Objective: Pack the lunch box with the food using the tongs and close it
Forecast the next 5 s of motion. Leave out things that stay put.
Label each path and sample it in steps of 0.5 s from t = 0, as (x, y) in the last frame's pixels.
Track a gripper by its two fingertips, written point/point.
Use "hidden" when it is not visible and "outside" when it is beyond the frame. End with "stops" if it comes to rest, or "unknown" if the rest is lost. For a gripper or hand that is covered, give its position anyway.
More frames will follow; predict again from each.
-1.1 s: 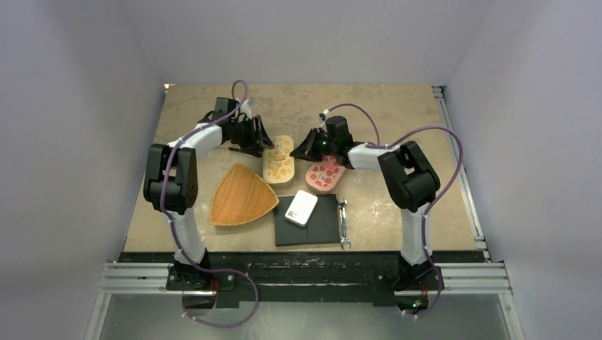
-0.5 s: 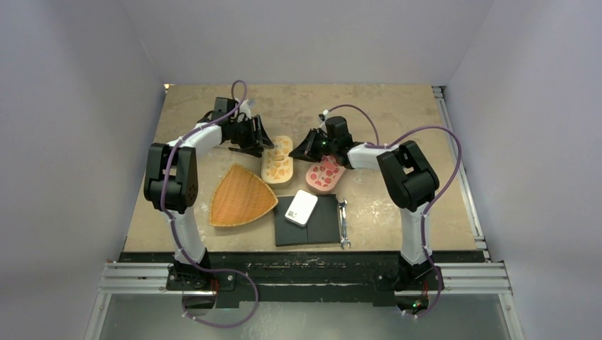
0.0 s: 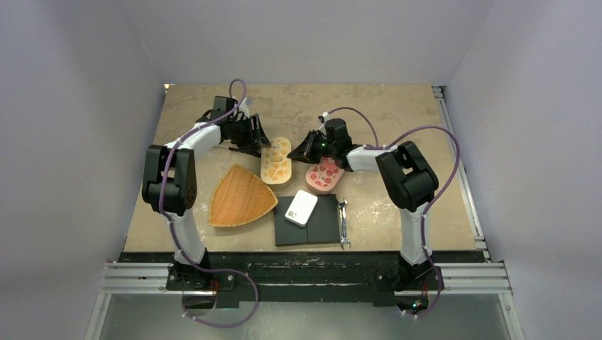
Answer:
robot's left gripper: (261, 148)/(271, 145) (262, 149)/(272, 145) (262, 151)/(272, 147) (263, 151)/(272, 148) (262, 153)/(270, 151) (261, 153)/(270, 151) (262, 153)/(270, 151) (262, 153)/(270, 151) (262, 153)/(272, 151) (261, 155)/(273, 153) (257, 165)/(269, 163)
robot's right gripper: (289, 156)/(290, 157) (289, 156)/(290, 156) (289, 155)/(290, 155) (288, 155)/(289, 155) (288, 154)/(289, 154) (289, 155)/(295, 158) (287, 159)/(295, 160) (285, 169)/(291, 170) (286, 172)/(292, 173) stops

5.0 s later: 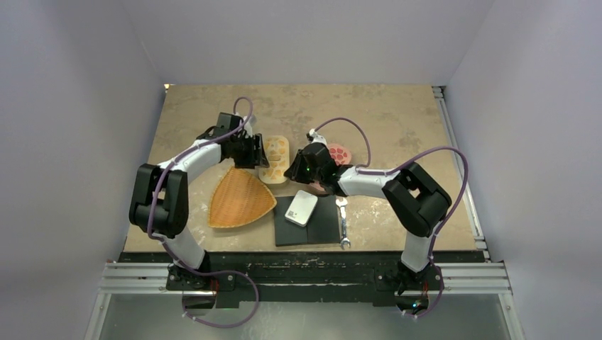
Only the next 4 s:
yellow patterned lunch box: (274, 160) (274, 160) (277, 162) (278, 162) (278, 162) (279, 162) (286, 165) (292, 167) (292, 167)
robot's left gripper: (256, 167)/(269, 165) (258, 173)/(268, 171) (256, 158)/(271, 156) (262, 153)/(276, 151) (265, 152)/(276, 150) (266, 155)/(276, 153) (278, 156)/(288, 155) (266, 144)/(287, 142) (200, 116)/(230, 112)
robot's right gripper: (287, 176)/(290, 177) (287, 176)/(290, 177) (289, 176)/(295, 176) (297, 149)/(310, 150) (291, 151)/(301, 151) (294, 150)/(297, 151) (302, 153)/(307, 154) (307, 126)/(325, 128) (376, 123)/(397, 129)

